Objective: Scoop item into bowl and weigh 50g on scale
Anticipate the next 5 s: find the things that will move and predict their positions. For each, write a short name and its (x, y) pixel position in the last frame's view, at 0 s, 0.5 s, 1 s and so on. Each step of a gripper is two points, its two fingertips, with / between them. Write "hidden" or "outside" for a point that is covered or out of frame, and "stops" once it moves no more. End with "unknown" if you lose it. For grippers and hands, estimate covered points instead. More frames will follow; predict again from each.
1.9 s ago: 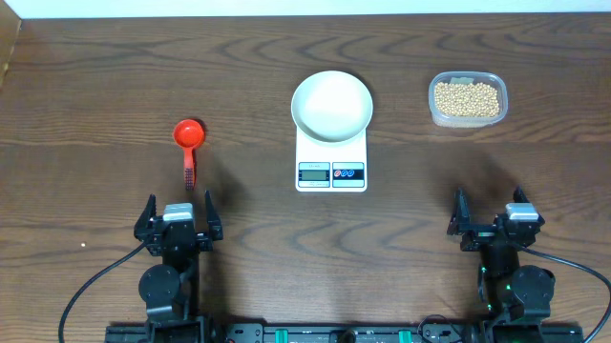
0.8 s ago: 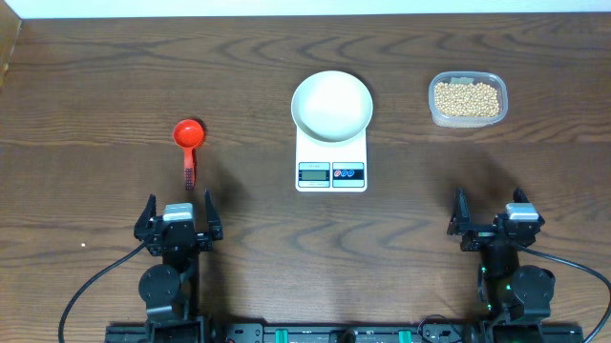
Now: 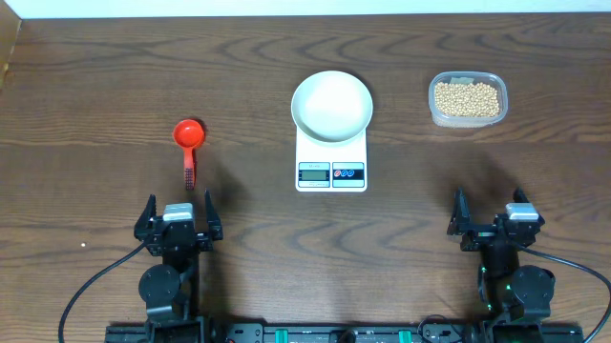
robot's left gripper: (158, 195)/(207, 193) (158, 195)/(207, 193) (159, 195)/(208, 194) (159, 195)/(208, 194) (160, 195)/(209, 194) (166, 197)/(214, 198) (170, 163)/(217, 168) (174, 121)/(218, 126) (164, 149)/(196, 145) (171, 162)/(196, 160) (178, 160)/(199, 159)

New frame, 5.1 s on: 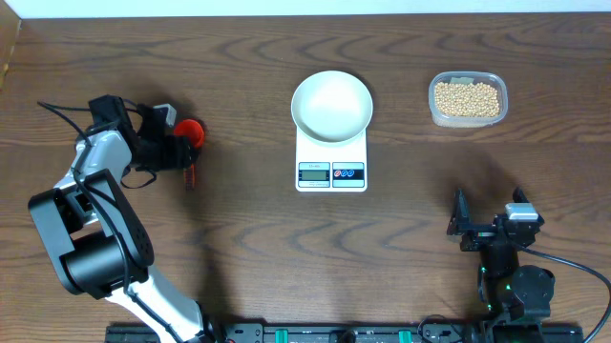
red measuring scoop: (189, 147) (189, 147) (189, 145) (199, 137) (252, 124) (277, 112) (284, 101) (302, 111) (327, 122) (330, 125) (335, 126)
robot's left gripper: (176, 155)/(197, 154) (160, 131)/(179, 129) (173, 136)/(187, 135) (170, 116)/(171, 116) (220, 107)/(221, 106) (273, 108)/(274, 106) (265, 106)/(265, 105) (284, 117)/(284, 115) (312, 130)/(312, 128) (315, 136)/(316, 134) (316, 136)/(316, 135)
robot's right gripper: (459, 190)/(512, 190) (459, 190)/(512, 190) (459, 190)/(512, 190) (459, 190)/(512, 190) (460, 189)/(514, 189) (443, 185)/(493, 174) (397, 130)/(425, 110) (358, 134)/(374, 121) (334, 140)/(346, 134) (341, 135)/(347, 133) (344, 136)/(344, 136)

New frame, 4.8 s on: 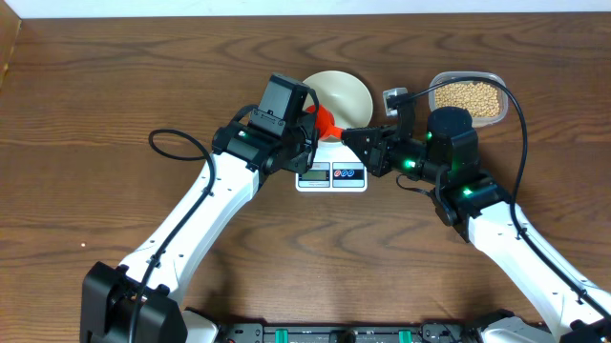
red measuring scoop: (332, 128) (339, 123) (376, 110) (404, 104) (432, 98) (457, 106) (482, 114) (492, 118) stops
robot's left gripper: (316, 136)/(316, 135) (310, 159)/(319, 120) (287, 153)/(317, 128) (280, 141)/(317, 132) (280, 141)/(317, 132) (280, 141)/(317, 132) (285, 142)/(318, 135) (323, 170)/(330, 169) (336, 170)/(338, 170) (346, 173)/(347, 173) (347, 174)/(348, 174)
robot's right gripper: (343, 136)/(346, 135) (345, 135)/(345, 135) (394, 115)/(394, 115) (418, 112)/(418, 112) (448, 104)/(448, 104) (490, 113)/(490, 113) (493, 120)/(493, 120) stops

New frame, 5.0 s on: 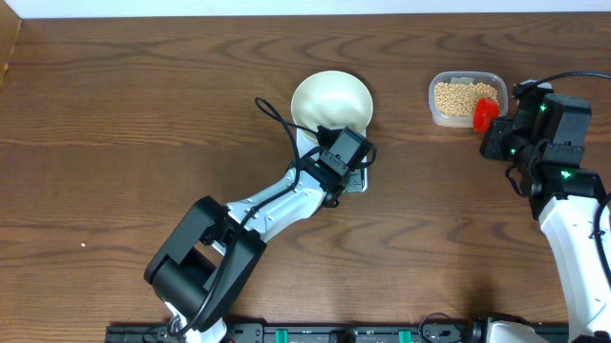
red measuring scoop: (492, 120) (492, 120) (492, 120) (492, 120) (491, 120) (491, 121) (494, 101) (497, 76) (499, 61) stops
robot's left gripper: (347, 174)/(348, 174) (342, 170)/(343, 170) (344, 171)/(345, 171) (345, 171)/(346, 171) (341, 174)/(342, 174) (339, 173)/(340, 173) (334, 178)/(335, 178) (278, 131)/(280, 130) (208, 93)/(209, 92) (246, 98)/(251, 98) (280, 147)/(312, 175)
robot's right gripper: (493, 122)/(493, 122) (493, 122)/(493, 122) (493, 122)/(493, 122) (493, 122)/(493, 122) (493, 122)/(493, 122) (493, 123)/(493, 123) (493, 123)/(493, 123) (488, 109)/(488, 109) (513, 38)/(513, 38) (502, 51)/(502, 51) (501, 59)/(501, 59)

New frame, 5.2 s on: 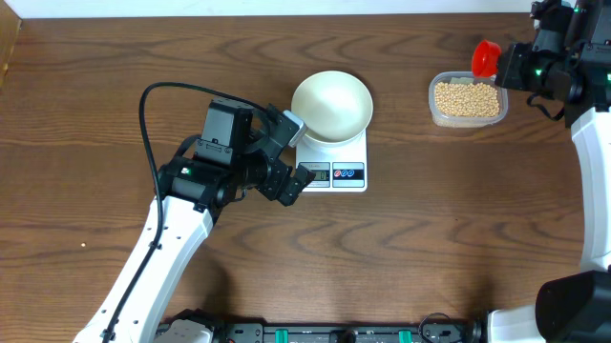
red measuring scoop: (495, 62) (494, 68) (493, 72) (493, 75) (493, 76) (493, 76) (493, 76) (492, 79) (492, 86) (504, 76) (516, 70)
robot's right gripper: (501, 60)/(501, 60) (499, 67)/(499, 67) (498, 70)/(498, 70) (498, 73)/(498, 73) (497, 74)/(497, 74) (497, 74)/(497, 74) (497, 74)/(497, 74) (497, 75)/(497, 75) (496, 85)/(496, 85) (510, 69)/(510, 69) (521, 65)/(521, 65)

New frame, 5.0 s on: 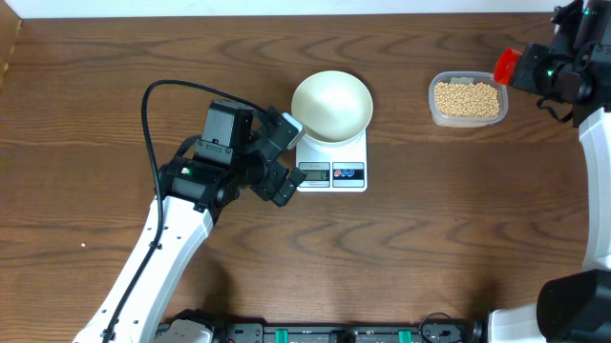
red measuring scoop: (516, 70) (514, 73) (499, 78) (497, 79) (495, 81) stops
robot's right gripper: (521, 65)/(521, 65) (518, 71)/(518, 71) (504, 76)/(504, 76) (503, 77)/(503, 77) (501, 80)/(501, 80) stops

